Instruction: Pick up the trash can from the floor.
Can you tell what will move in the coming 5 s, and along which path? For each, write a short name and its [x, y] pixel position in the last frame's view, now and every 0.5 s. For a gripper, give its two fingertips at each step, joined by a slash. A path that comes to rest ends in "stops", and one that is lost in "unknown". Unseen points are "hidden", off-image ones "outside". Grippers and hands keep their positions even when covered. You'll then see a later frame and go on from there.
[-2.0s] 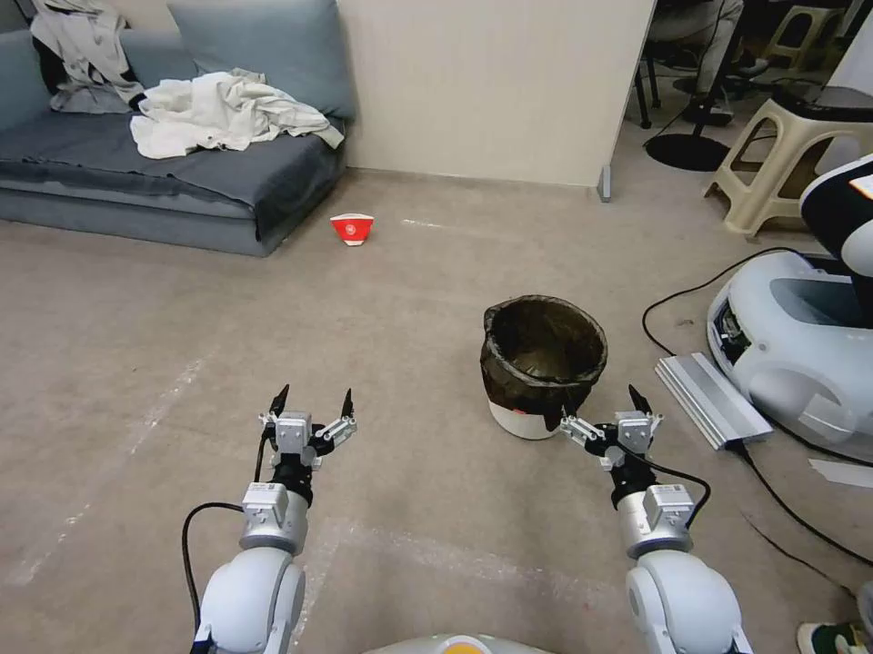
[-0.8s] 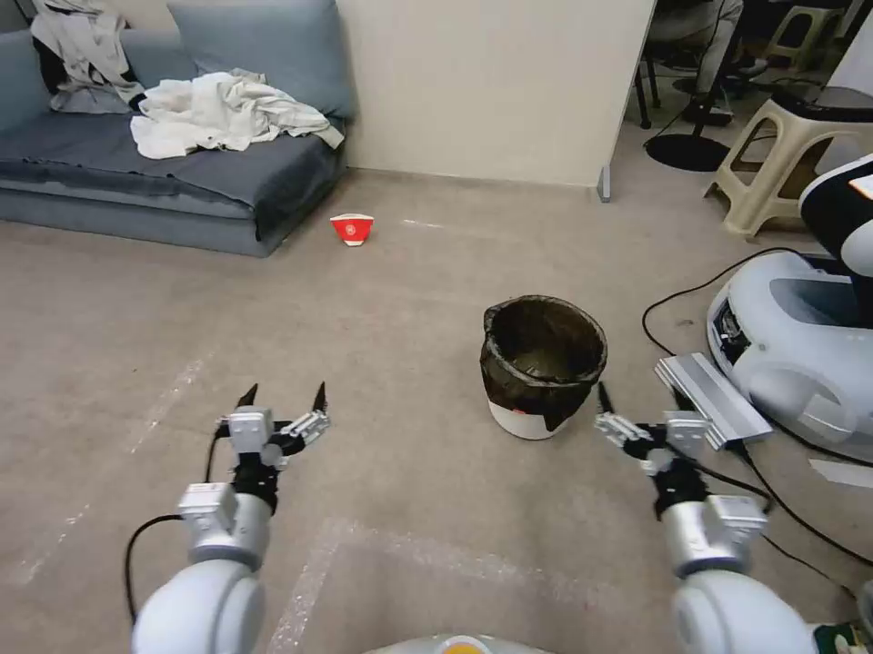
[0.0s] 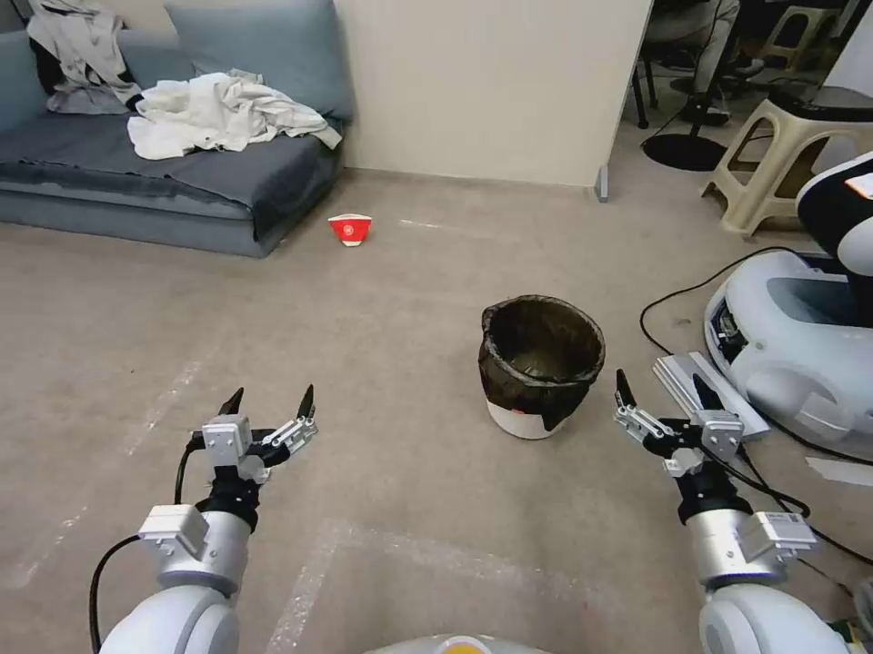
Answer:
trash can with black liner: [540, 367] [502, 360] [455, 359] [436, 359] [436, 375] [435, 394] [436, 416] [439, 429] stops
robot's left gripper: [244, 390]/[314, 386] [244, 390]/[314, 386] [241, 391]/[311, 386] [239, 391]/[309, 386] [237, 391]/[308, 385] [236, 390]/[306, 384] [232, 386]/[303, 381] [238, 381]/[308, 376] [280, 379]/[343, 378] [325, 378]/[382, 377] [359, 384]/[412, 385]

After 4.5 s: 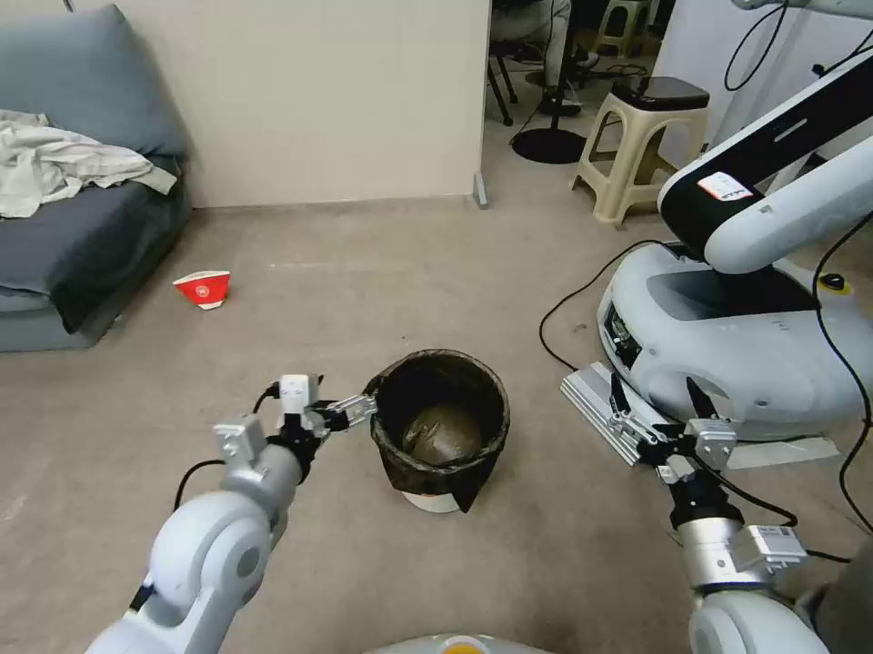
trash can with black liner: [439, 429] [439, 429] [439, 429] [439, 429] [439, 429] [439, 429] [438, 431] [434, 428] [429, 422] [425, 415] [417, 404]
robot's left gripper: [325, 378]/[382, 377] [359, 384]/[412, 385] [356, 373]/[409, 374] [364, 377]/[416, 380] [356, 388]/[408, 390] [357, 408]/[408, 410] [365, 421]/[399, 422] [376, 424]/[381, 424] [374, 419]/[375, 419] [368, 400]/[369, 400] [355, 385]/[356, 385]
robot's right gripper: [690, 374]/[615, 370] [692, 377]/[617, 372] [694, 379]/[620, 374] [697, 380]/[624, 374] [697, 380]/[624, 373] [698, 380]/[625, 373] [700, 382]/[626, 375] [699, 384]/[626, 376] [700, 385]/[626, 378] stops

